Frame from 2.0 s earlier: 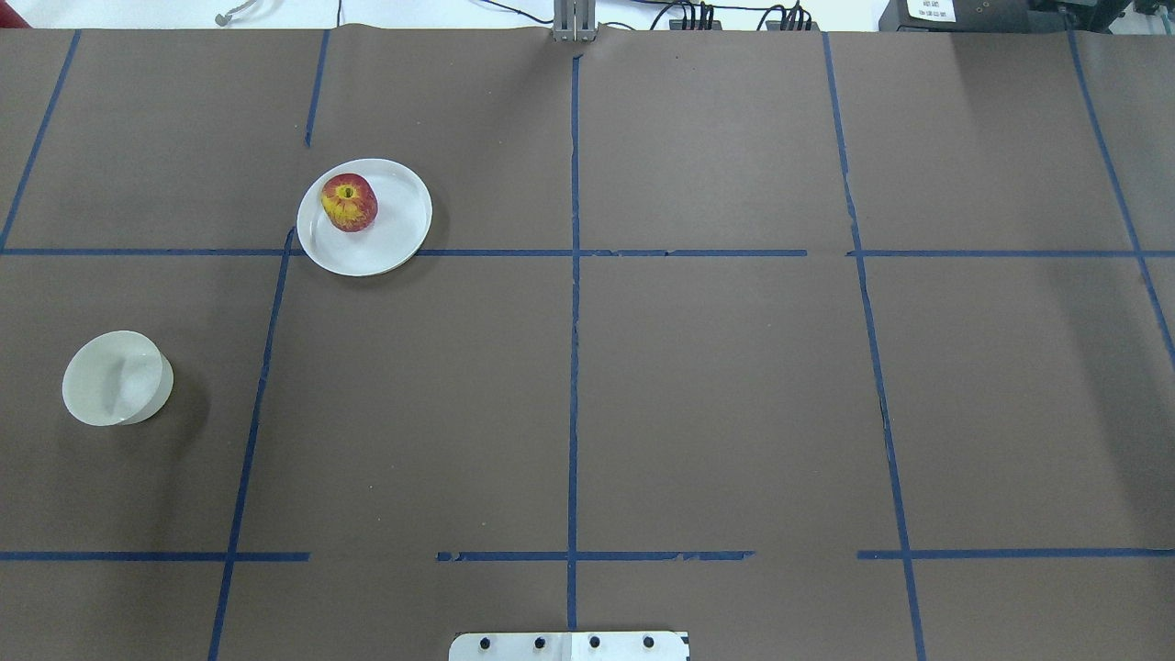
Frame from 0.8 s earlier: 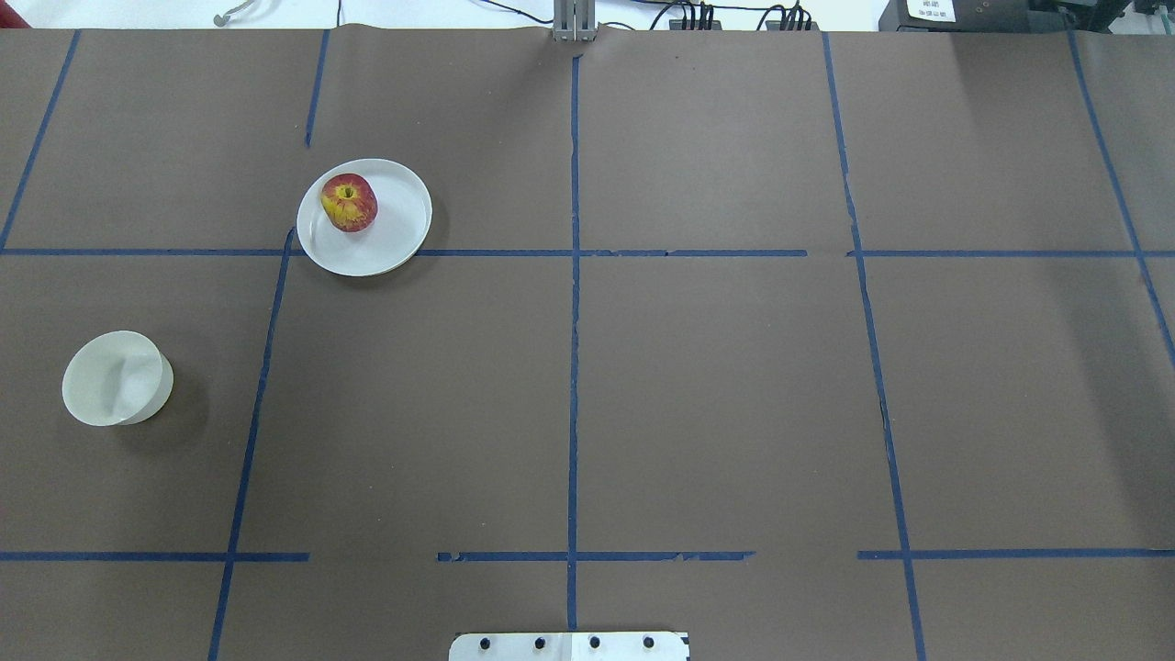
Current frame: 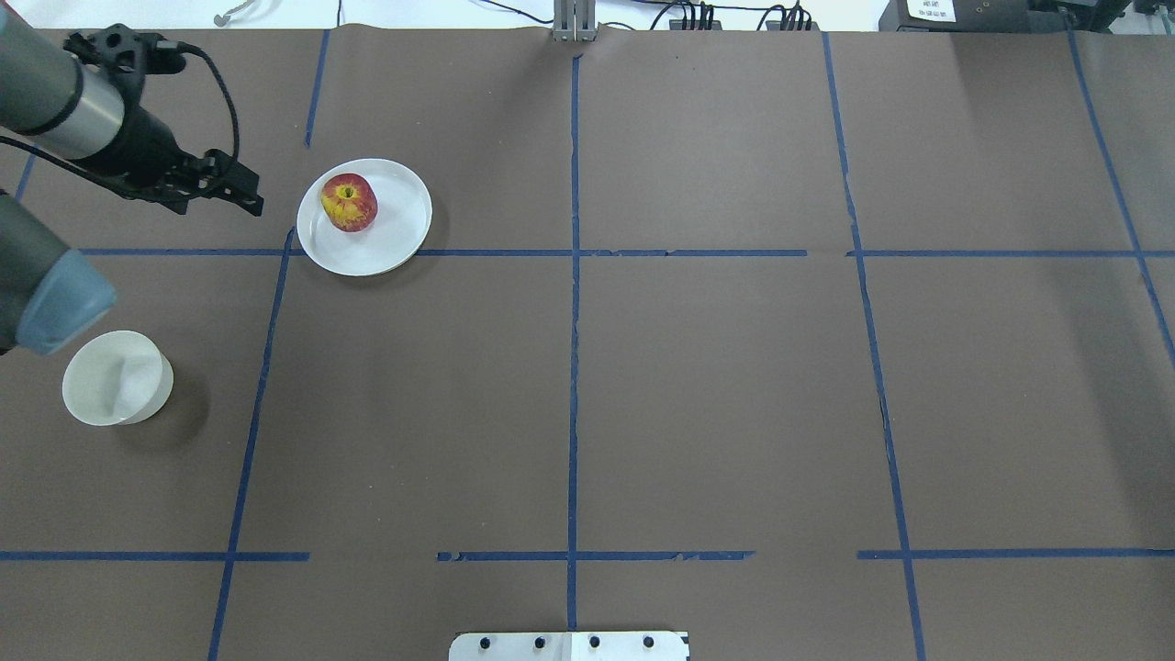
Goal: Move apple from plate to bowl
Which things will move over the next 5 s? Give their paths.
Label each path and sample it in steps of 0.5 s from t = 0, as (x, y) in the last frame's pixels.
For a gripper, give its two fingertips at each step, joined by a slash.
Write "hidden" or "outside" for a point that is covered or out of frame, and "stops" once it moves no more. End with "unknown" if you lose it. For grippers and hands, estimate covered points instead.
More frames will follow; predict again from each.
red and yellow apple: (349, 202) (349, 202) (349, 202) (349, 202) (349, 202) (349, 202) (332, 184) (268, 155) (157, 217) (85, 276) (81, 307)
robot's left gripper: (210, 210)/(276, 212) (294, 198)/(359, 199) (309, 190)/(372, 192) (317, 194)/(378, 196) (327, 208)/(388, 209) (329, 210)/(389, 212) (331, 196)/(378, 197) (259, 151)/(311, 155) (134, 220)/(189, 227) (70, 279)/(122, 284) (70, 313)/(121, 314)

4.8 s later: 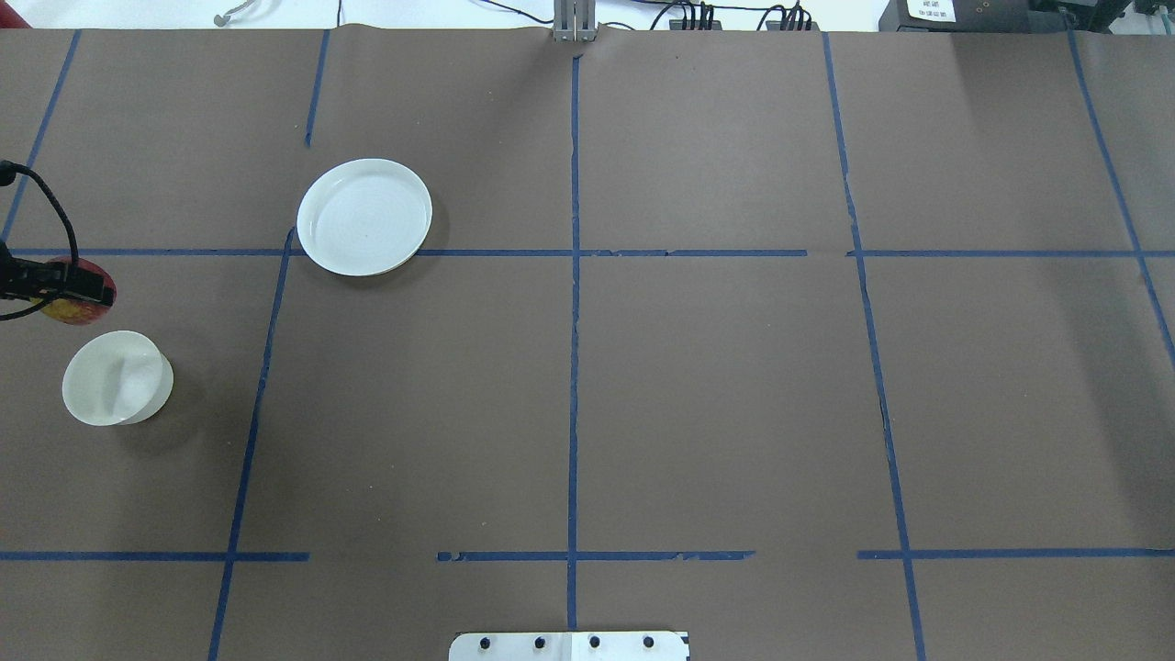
red and yellow apple: (77, 292) (87, 329) (97, 358) (105, 374) (116, 378) stops
robot's left gripper: (65, 296)/(118, 298) (80, 347)/(128, 346) (94, 375)/(141, 374) (95, 380)/(142, 380) (85, 379)/(147, 379) (88, 370)/(149, 371) (2, 300)/(62, 312) outside outside outside outside

